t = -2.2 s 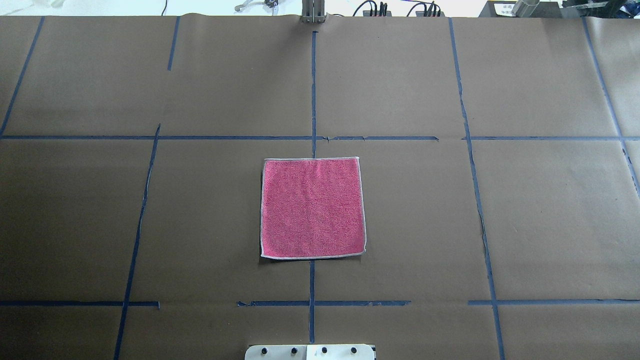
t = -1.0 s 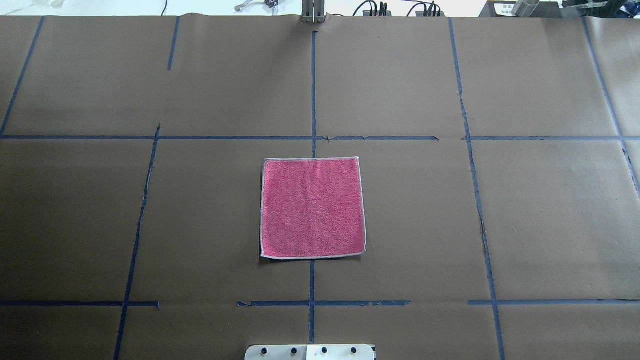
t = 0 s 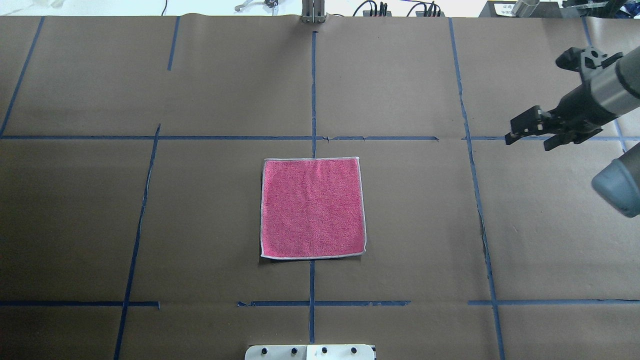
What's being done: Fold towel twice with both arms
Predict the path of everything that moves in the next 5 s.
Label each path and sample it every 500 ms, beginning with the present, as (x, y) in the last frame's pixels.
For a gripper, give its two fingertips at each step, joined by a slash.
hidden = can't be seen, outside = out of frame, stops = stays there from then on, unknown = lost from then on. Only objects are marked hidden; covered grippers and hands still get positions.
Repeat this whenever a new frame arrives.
robot's left gripper: outside outside outside outside outside outside outside outside outside (56, 160)/(92, 146) (180, 206)/(214, 186)
robot's right gripper: (506, 143)/(542, 149) (404, 186)/(442, 198) (355, 231)/(391, 244) (351, 243)/(381, 255) (354, 242)/(370, 248) (357, 243)/(368, 248) (354, 246)/(370, 253) (356, 251)/(365, 254) (363, 248)/(363, 248) (366, 249)/(366, 249) (365, 253)/(366, 253)

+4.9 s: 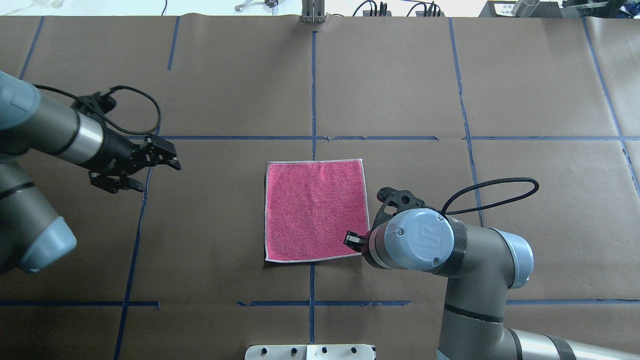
pink and grey towel: (316, 211) (317, 212) (317, 212) (317, 212) (317, 212) (317, 212) (318, 212) (318, 203) (317, 191) (316, 186) (316, 183)
robot's left gripper: (150, 192)/(185, 172) (228, 242)/(262, 221) (245, 262)/(276, 244) (254, 260)/(280, 244) (260, 261)/(279, 250) (266, 261)/(275, 256) (274, 259)/(274, 259) (273, 240)/(273, 240) (273, 199)/(273, 198) (272, 181)/(272, 181) (263, 174)/(273, 167)
robot's right gripper: (366, 252)/(366, 252) (365, 254)/(365, 254) (365, 253)/(365, 253) (366, 250)/(366, 250) (366, 250)/(366, 250) (366, 249)/(366, 249) (368, 249)/(368, 250) (371, 235)/(371, 235) (363, 184)/(363, 184) (358, 162)/(358, 162) (355, 158)/(358, 160)

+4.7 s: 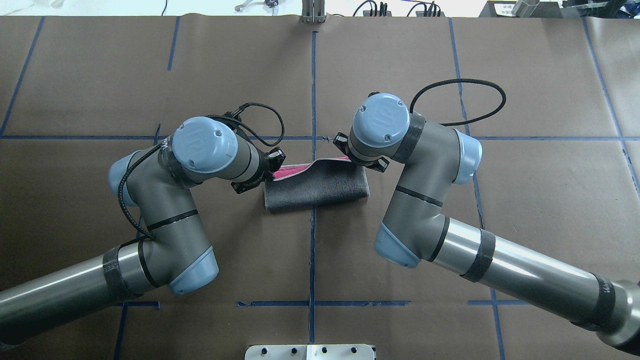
pink and grey towel: (316, 185) (316, 182) (316, 181) (316, 181) (316, 181) (316, 181) (315, 182) (316, 182) (318, 183) (324, 182) (330, 181)
robot's left gripper: (270, 177)/(270, 177) (260, 174)/(279, 161) (260, 188)/(284, 168) (263, 205)/(284, 181) (260, 212)/(279, 187) (264, 215)/(277, 198) (270, 208)/(271, 206) (258, 206)/(258, 206) (269, 188)/(269, 188) (314, 195)/(314, 195) (338, 186)/(338, 186)
robot's right gripper: (357, 160)/(357, 160) (349, 153)/(365, 162) (350, 144)/(382, 162) (360, 142)/(393, 160) (362, 142)/(395, 160) (362, 143)/(395, 161) (362, 143)/(395, 161) (371, 137)/(405, 155) (400, 117)/(435, 136) (413, 115)/(449, 134) (419, 119)/(455, 139)

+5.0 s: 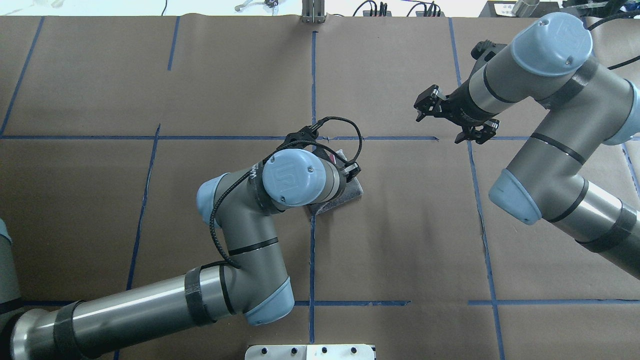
robot's left gripper: (340, 186)/(340, 185) (358, 185)/(365, 181) (347, 173)/(374, 158) (273, 163)/(307, 153) (179, 142)/(212, 138) (56, 109)/(91, 116) outside outside outside outside outside
robot's right gripper: (420, 119)/(455, 139) (420, 120)/(455, 140) (437, 118)/(473, 137) (497, 110)/(536, 123) (570, 123)/(610, 127) (627, 130)/outside outside outside stops

